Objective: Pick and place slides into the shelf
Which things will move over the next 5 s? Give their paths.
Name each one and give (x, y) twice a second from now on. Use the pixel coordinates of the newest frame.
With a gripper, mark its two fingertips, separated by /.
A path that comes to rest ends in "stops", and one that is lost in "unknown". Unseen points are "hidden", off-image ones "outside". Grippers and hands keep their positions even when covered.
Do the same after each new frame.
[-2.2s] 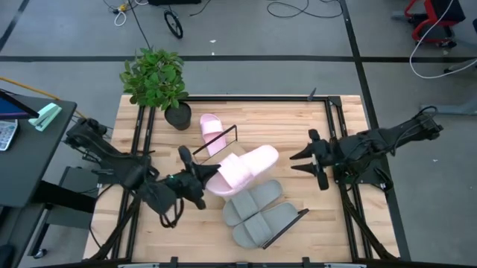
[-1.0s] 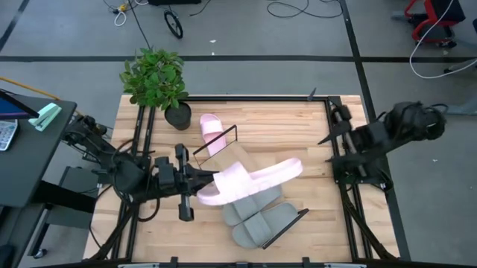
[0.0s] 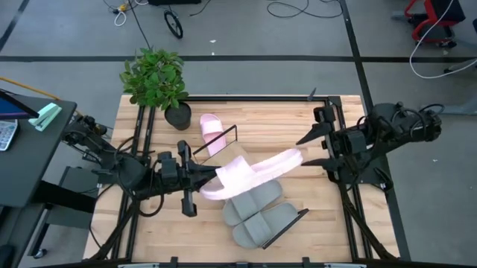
pink slide sandal: (250, 175) (256, 168) (262, 162) (276, 141) (277, 141) (274, 146) (268, 146) hidden (271, 160) hidden hidden
robot's left gripper: (221, 169)/(221, 169) (221, 169)/(221, 169) (221, 161)/(222, 167) (218, 152)/(221, 159) (226, 146)/(229, 153) (231, 143)/(233, 151) (232, 140)/(233, 150) (212, 149)/(213, 156) (194, 156)/(195, 160) (192, 156)/(192, 159) (180, 159)/(180, 159)
robot's right gripper: (303, 166)/(298, 145) (293, 175)/(287, 156) (307, 160)/(305, 155) (306, 140)/(306, 136) (295, 148)/(295, 145) (280, 147)/(281, 144) (267, 148)/(268, 145) (265, 153)/(267, 151) (268, 160)/(270, 157) (265, 144)/(268, 142) (261, 141)/(263, 138)

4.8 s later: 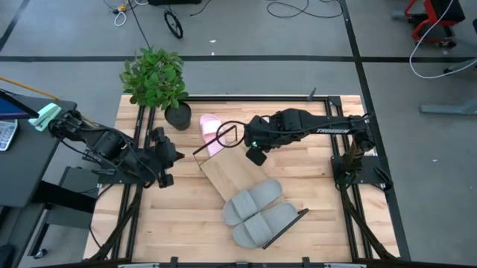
pink slide sandal: hidden hidden hidden hidden hidden hidden hidden hidden (243, 141) (239, 149) (233, 150)
robot's left gripper: (185, 155)/(185, 156) (172, 160)/(172, 161) (160, 161)/(160, 161) (155, 157)/(155, 158) (155, 157)/(155, 158) (155, 157)/(155, 158) (155, 157)/(155, 157) (154, 155)/(154, 156) (154, 152)/(154, 153) stops
robot's right gripper: (261, 141)/(263, 138) (257, 145)/(258, 142) (249, 143)/(251, 141) (241, 151)/(243, 149) (228, 154)/(230, 153) (227, 155)/(229, 153) (223, 156)/(225, 155) (235, 150)/(237, 148) (237, 147)/(239, 146) (232, 155)/(235, 153) (225, 156)/(227, 153)

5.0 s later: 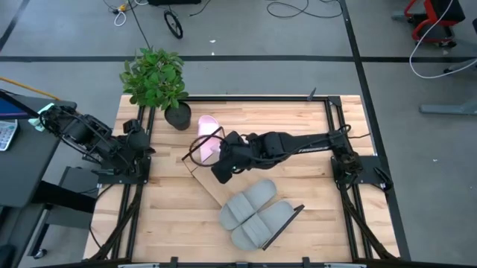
pink slide sandal: (233, 150) (238, 147) (238, 147) (238, 150) (236, 151) (234, 152) (234, 152) (234, 151) (233, 157) (231, 157) (224, 160)
robot's left gripper: (155, 151)/(155, 151) (155, 151)/(155, 151) (174, 156)/(172, 161) (206, 153)/(202, 164) (228, 149)/(225, 162) (231, 147)/(227, 159) (230, 149)/(227, 156) (228, 150)/(227, 155) (229, 159)/(227, 163) (222, 156)/(222, 161) (209, 160)/(209, 164)
robot's right gripper: (225, 156)/(227, 153) (234, 151)/(236, 148) (236, 151)/(239, 148) (236, 155)/(238, 152) (232, 158)/(234, 155) (230, 161)/(232, 158) (230, 160)/(232, 157) (230, 168)/(235, 159) (253, 151)/(261, 138) (261, 149)/(268, 138) (261, 140)/(268, 130)

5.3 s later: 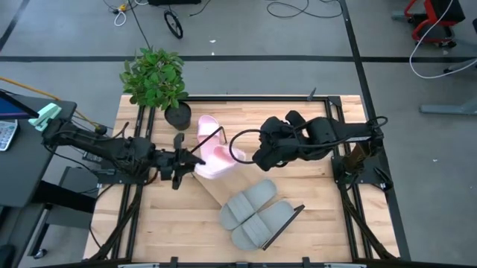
robot's left gripper: (205, 164)/(205, 167) (203, 166)/(202, 170) (203, 169)/(202, 172) (209, 173)/(208, 175) (213, 168)/(211, 170) (212, 168)/(210, 170) (210, 172)/(208, 174) (205, 175)/(202, 176) (204, 179)/(201, 181) (204, 177)/(198, 181) (202, 175)/(194, 182)

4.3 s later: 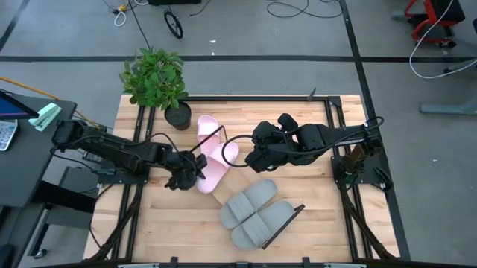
robot's left gripper: (205, 177)/(200, 181) (203, 176)/(196, 182) (201, 173)/(191, 182) (200, 167)/(191, 176) (202, 167)/(193, 177) (210, 144)/(209, 159) (212, 159)/(212, 169) (220, 172)/(221, 179) (213, 171)/(214, 178) (206, 166)/(207, 172) (208, 155)/(209, 160)
robot's right gripper: (255, 138)/(260, 132) (255, 138)/(260, 133) (255, 138)/(260, 133) (255, 139)/(259, 134) (255, 141)/(259, 136) (260, 129)/(264, 124) (242, 94)/(246, 90) (232, 103)/(235, 99) (216, 109)/(219, 106) (212, 114)/(216, 111) (211, 117)/(215, 113)

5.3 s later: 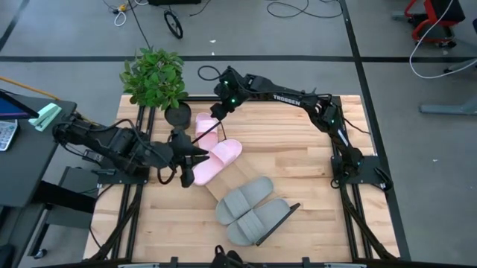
robot's left gripper: (209, 152)/(210, 157) (209, 153)/(210, 157) (208, 139)/(209, 144) (213, 108)/(214, 115) (224, 84)/(226, 91) (224, 93)/(225, 98) (223, 103)/(225, 107) (244, 103)/(246, 106) (239, 104)/(241, 106) (239, 104)/(239, 105) (238, 111)/(242, 112)
robot's right gripper: (211, 116)/(215, 113) (211, 115)/(216, 112) (214, 116)/(218, 113) (232, 107)/(235, 102) (256, 95)/(259, 90) (266, 84)/(269, 79) (265, 85)/(269, 79) (265, 85)/(269, 79) (271, 89)/(274, 84) (284, 78)/(287, 72) (287, 76)/(290, 69)

